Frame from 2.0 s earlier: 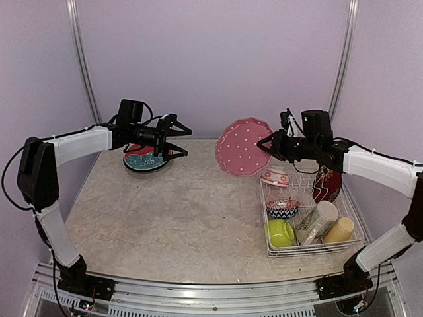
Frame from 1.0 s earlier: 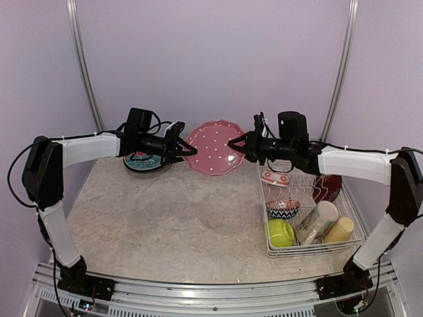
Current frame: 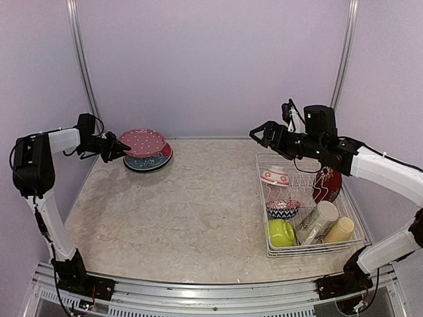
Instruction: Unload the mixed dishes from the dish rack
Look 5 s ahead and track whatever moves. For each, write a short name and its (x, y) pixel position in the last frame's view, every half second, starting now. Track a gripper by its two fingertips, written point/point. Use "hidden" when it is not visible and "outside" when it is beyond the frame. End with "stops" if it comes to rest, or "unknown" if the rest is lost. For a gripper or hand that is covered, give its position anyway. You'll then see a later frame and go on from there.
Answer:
pink polka-dot plate: (141, 143) (144, 152) stops
dark red floral plate: (327, 184) (327, 184) (327, 184) (327, 184) (327, 184) (327, 184) (327, 184) (327, 184) (328, 183) (334, 162) (298, 146)
robot's left gripper: (129, 152)/(130, 149) (130, 160)/(132, 157) (131, 159)/(134, 153) (125, 162)/(133, 150) (120, 157)/(132, 143) (134, 130)/(147, 117) (147, 134)/(159, 121) (149, 136)/(161, 124) (150, 138)/(162, 126) (153, 141)/(166, 129) (174, 149)/(180, 133)
robot's right gripper: (252, 133)/(270, 144) (277, 132)/(296, 141) (279, 136)/(298, 145) (283, 134)/(303, 143) (291, 144)/(316, 152) (333, 159)/(355, 164) (335, 169)/(346, 172) (333, 174)/(336, 175) (335, 175)/(337, 175) (348, 157)/(349, 157) (313, 148)/(313, 148)

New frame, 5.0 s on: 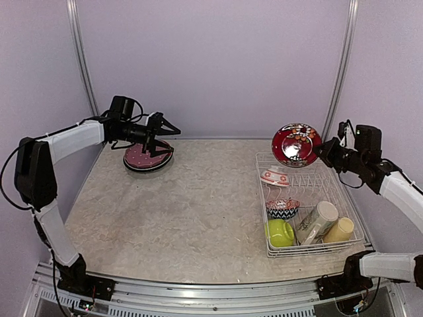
dark red floral plate: (297, 145) (236, 152) (219, 156) (195, 153) (158, 151) (141, 149) (144, 149) stops
robot's left gripper: (174, 149)/(180, 133) (197, 161)/(202, 144) (199, 162)/(201, 158) (175, 154)/(176, 153) (133, 150)/(133, 148) (132, 157)/(133, 155) (130, 160)/(136, 148) (120, 149)/(130, 132) (129, 139)/(139, 121) stops
robot's right gripper: (313, 148)/(313, 148) (253, 153)/(253, 153) (231, 156)/(232, 157) (232, 149)/(241, 158) (249, 143)/(264, 152) (262, 146)/(280, 154) (269, 152)/(292, 155) (277, 181)/(298, 168) (275, 188)/(287, 167) (272, 189)/(280, 167) (270, 185)/(277, 166)

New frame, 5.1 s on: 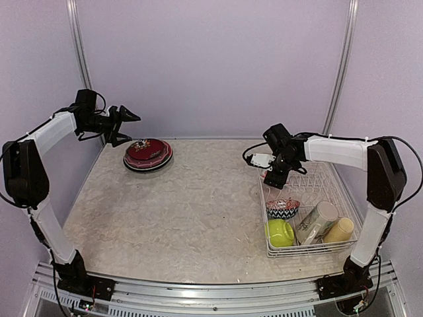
white bowl with orange-red floral pattern: (275, 176) (276, 174) (281, 164) (286, 161) (290, 155) (260, 150) (226, 149) (213, 152) (207, 156) (196, 159) (184, 166)
robot's left gripper: (131, 138)/(140, 119) (132, 139)/(141, 120) (136, 139)/(145, 120) (144, 141)/(153, 121) (171, 146)/(179, 125) (198, 158)/(203, 138) (200, 161)/(205, 146) (200, 161)/(203, 157) (198, 164)/(200, 162) (189, 166)/(190, 166) (172, 172)/(173, 172)
robot's right gripper: (270, 185)/(276, 167) (270, 182)/(276, 166) (275, 171)/(285, 155) (277, 160)/(294, 152) (291, 154)/(304, 163) (267, 139)/(274, 149) (229, 143)/(234, 153) (215, 145)/(220, 155) (213, 149)/(219, 159) (208, 150)/(218, 164) (224, 145)/(243, 154)

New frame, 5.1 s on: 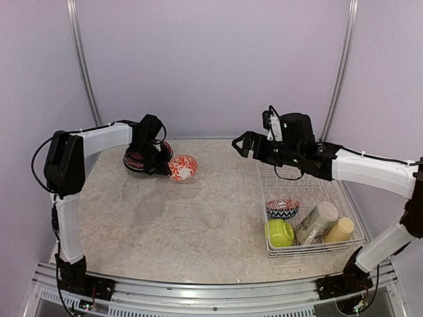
zigzag bowl with red patterned interior: (283, 209) (283, 209) (283, 209) (283, 209) (282, 209) (283, 205) (286, 186) (251, 146) (199, 151) (191, 156) (186, 159)
robot's left gripper: (170, 175)/(171, 174) (164, 180)/(167, 178) (155, 168)/(171, 161) (153, 132)/(170, 124) (150, 137)/(167, 129) (149, 136)/(166, 127) (155, 143)/(171, 132) (166, 149)/(178, 137) (172, 158)/(184, 151) (173, 160)/(180, 158) (174, 165)/(174, 164)
robot's right gripper: (234, 143)/(255, 150) (272, 175)/(299, 173) (286, 193)/(308, 192) (284, 203)/(297, 203) (294, 210)/(296, 210) (297, 202)/(297, 202) (302, 180)/(302, 180) (265, 142)/(265, 142) (214, 147)/(215, 147) (206, 151)/(207, 151) (198, 154)/(199, 154)

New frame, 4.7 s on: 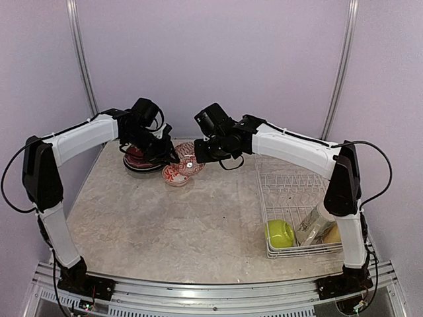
zigzag bowl with red patterned interior: (188, 158) (184, 160) (181, 163) (178, 167) (175, 170) stops
robot's left gripper: (174, 163)/(179, 162) (173, 166)/(174, 166) (165, 167)/(166, 167) (162, 171)/(164, 171) (159, 173)/(168, 170) (156, 126)/(173, 119) (154, 139)/(171, 135) (157, 139)/(173, 134) (157, 139)/(174, 133) (159, 140)/(175, 134) (161, 141)/(177, 136)
robot's right gripper: (202, 155)/(203, 155) (191, 154)/(203, 153) (214, 155)/(239, 151) (248, 156)/(275, 154) (253, 150)/(283, 149) (274, 177)/(305, 174) (273, 207)/(292, 205) (279, 218)/(299, 216) (276, 222)/(295, 221) (272, 225)/(296, 223) (285, 223)/(302, 221)

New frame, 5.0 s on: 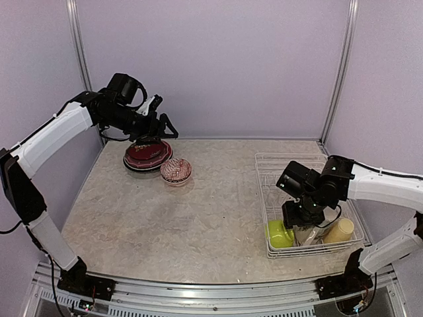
tall cream patterned mug: (317, 223) (317, 223) (317, 223) (317, 223) (317, 223) (316, 224) (314, 224) (312, 210) (310, 200) (287, 175) (257, 160)
robot's left gripper: (161, 141)/(177, 136) (162, 142)/(178, 137) (162, 142)/(179, 137) (161, 143)/(181, 136) (162, 144)/(183, 137) (163, 144)/(183, 138) (164, 146)/(184, 140) (164, 146)/(185, 140) (164, 147)/(185, 140) (169, 147)/(187, 137) (185, 153)/(185, 130)
robot's right gripper: (285, 223)/(302, 221) (285, 224)/(301, 220) (280, 210)/(303, 206) (312, 203)/(342, 207) (315, 207)/(343, 214) (303, 208)/(330, 213) (307, 212)/(328, 216) (303, 194)/(325, 198) (305, 182)/(327, 186) (286, 154)/(305, 163) (246, 132)/(258, 145)

